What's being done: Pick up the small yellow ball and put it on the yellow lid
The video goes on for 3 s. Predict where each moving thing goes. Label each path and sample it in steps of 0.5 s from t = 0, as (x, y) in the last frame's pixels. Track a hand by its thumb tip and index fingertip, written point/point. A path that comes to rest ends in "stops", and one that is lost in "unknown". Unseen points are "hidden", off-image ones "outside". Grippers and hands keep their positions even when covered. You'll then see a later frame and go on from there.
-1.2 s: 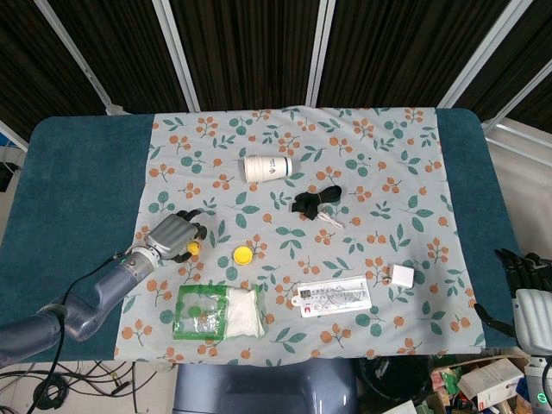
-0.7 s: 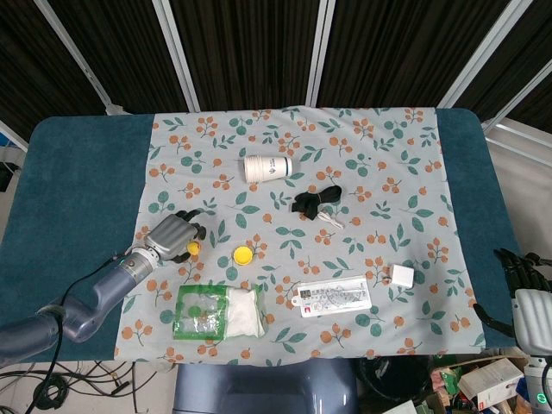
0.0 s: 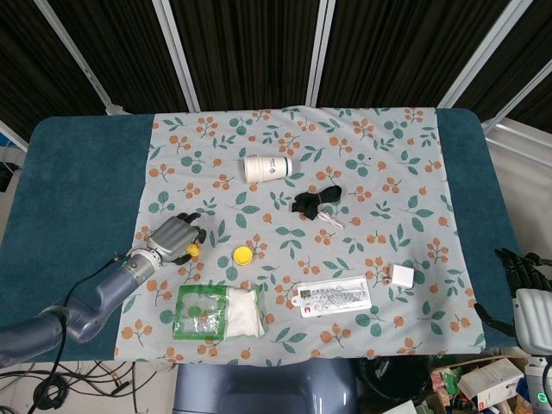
small yellow ball: (192, 249) (193, 251) (209, 239) (236, 250) (243, 255) stops
left robot hand: (191, 256)/(198, 241) (192, 256)/(197, 244) (207, 246)/(212, 234) (233, 256)/(240, 245) (239, 263)/(255, 244) (237, 266)/(267, 231) (196, 252)/(221, 202)

